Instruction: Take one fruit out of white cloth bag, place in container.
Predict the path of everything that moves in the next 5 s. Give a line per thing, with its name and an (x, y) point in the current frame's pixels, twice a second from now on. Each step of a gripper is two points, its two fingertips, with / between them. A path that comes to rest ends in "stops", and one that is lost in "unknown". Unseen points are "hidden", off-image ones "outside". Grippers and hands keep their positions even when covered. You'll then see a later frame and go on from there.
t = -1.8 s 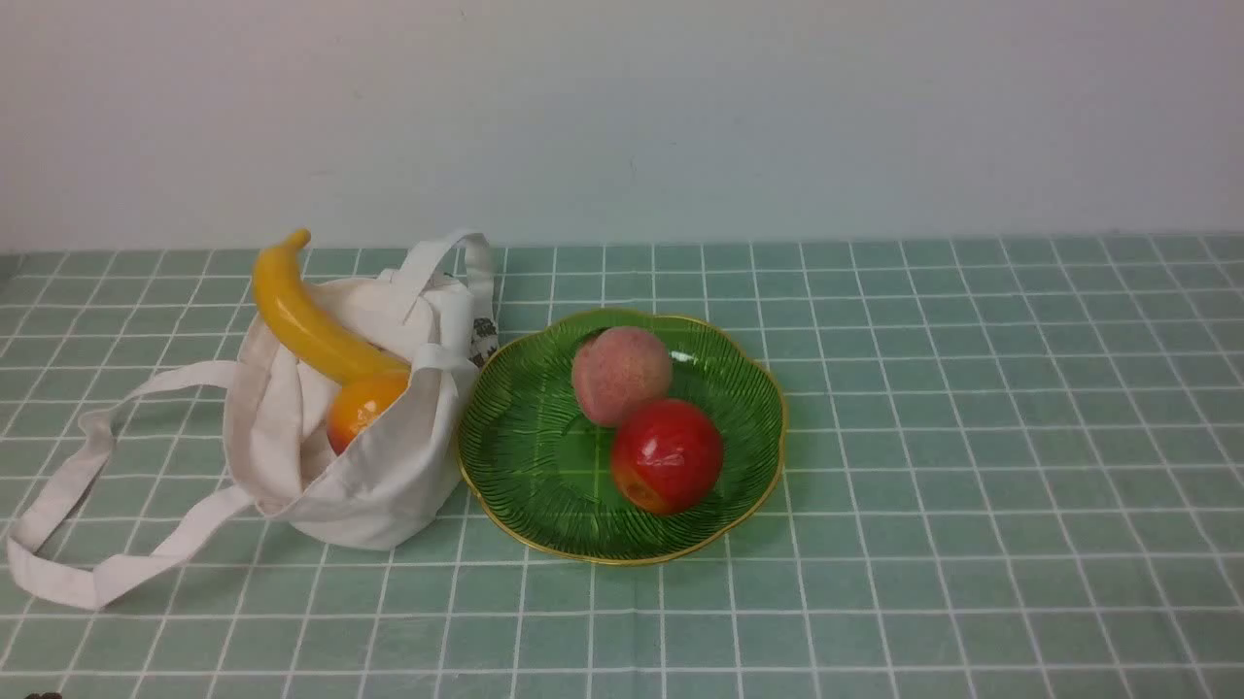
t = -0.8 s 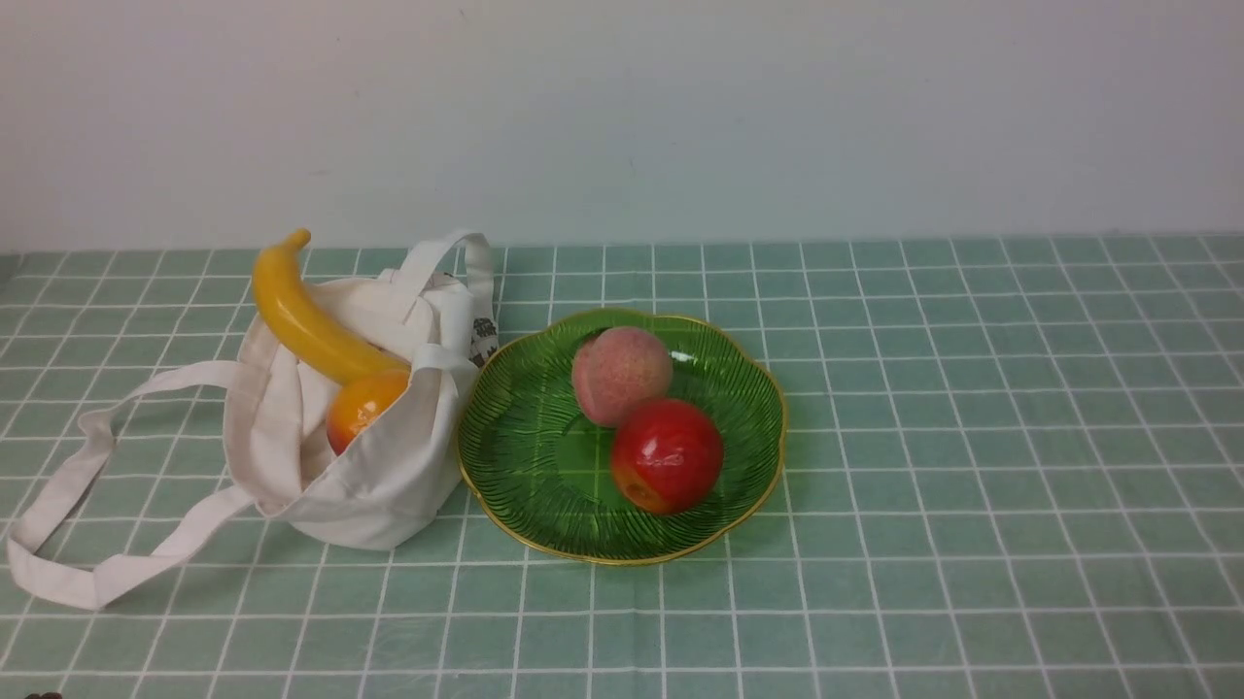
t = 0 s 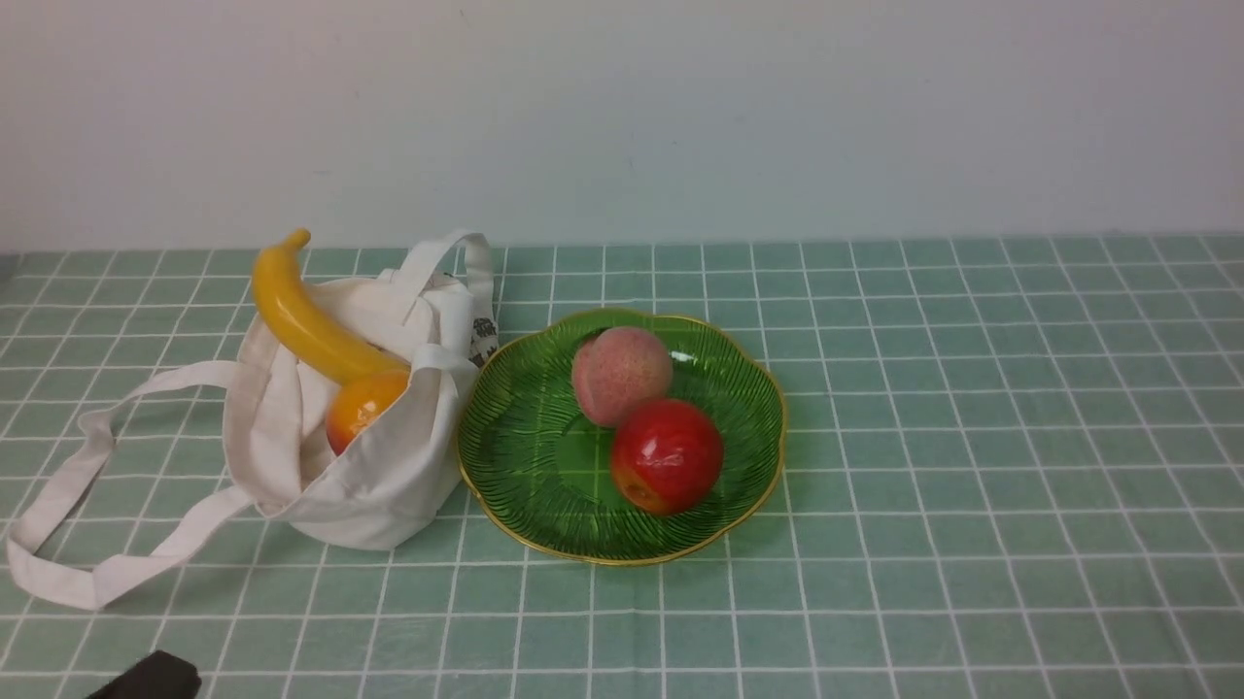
yellow banana: (317, 326) (317, 326) (317, 326) (317, 326) (317, 327) (318, 321) (316, 317) (313, 326) (313, 324) (289, 251) (404, 297)
robot's left gripper: (175, 671)/(175, 671) outside (270, 538)/(270, 538) (289, 356)/(289, 356) (276, 331)/(316, 321) (289, 366)/(352, 347) (271, 284)/(271, 284) (268, 300)/(300, 292) (287, 339)/(350, 316) (260, 249)/(304, 236) (313, 159)/(364, 148)

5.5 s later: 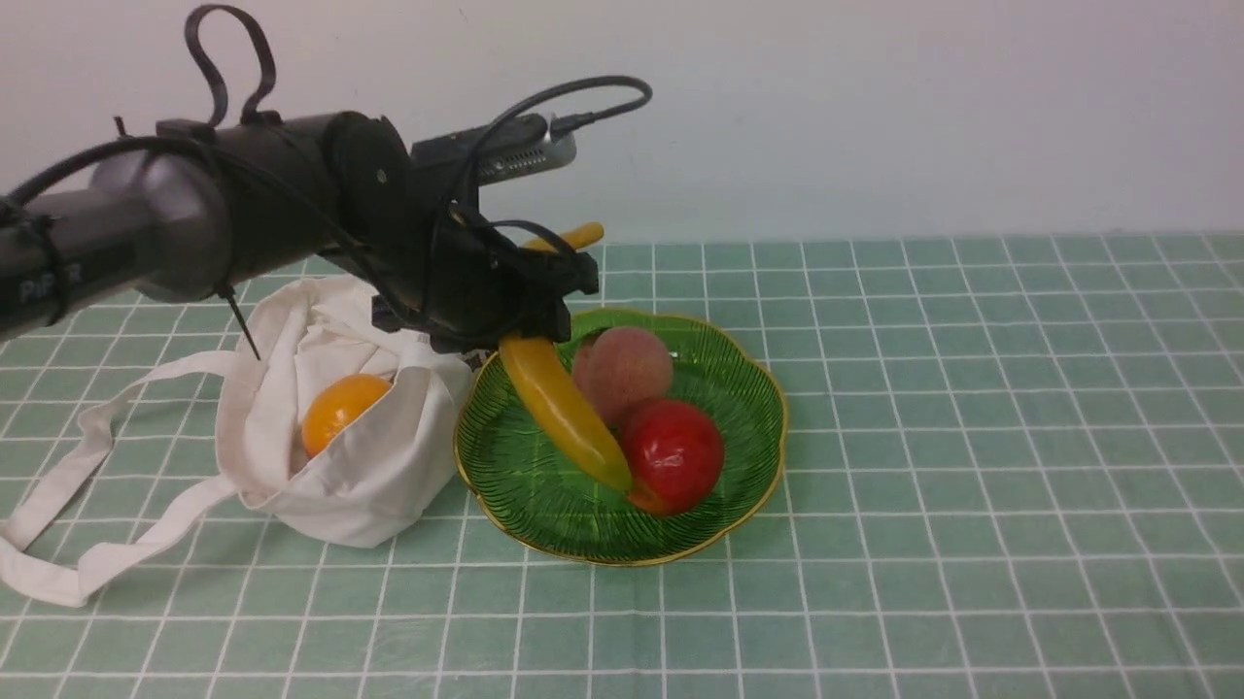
yellow banana: (554, 373) (537, 404) (547, 430) stops
red apple: (667, 456) (704, 433) (721, 417) stops
robot's left gripper: (521, 335)/(566, 327) (536, 336)/(627, 323) (372, 148)/(382, 150) (84, 264)/(84, 264) (96, 478)/(96, 478) (150, 616)/(150, 616) (108, 610)/(108, 610) (60, 686)/(60, 686) outside stops

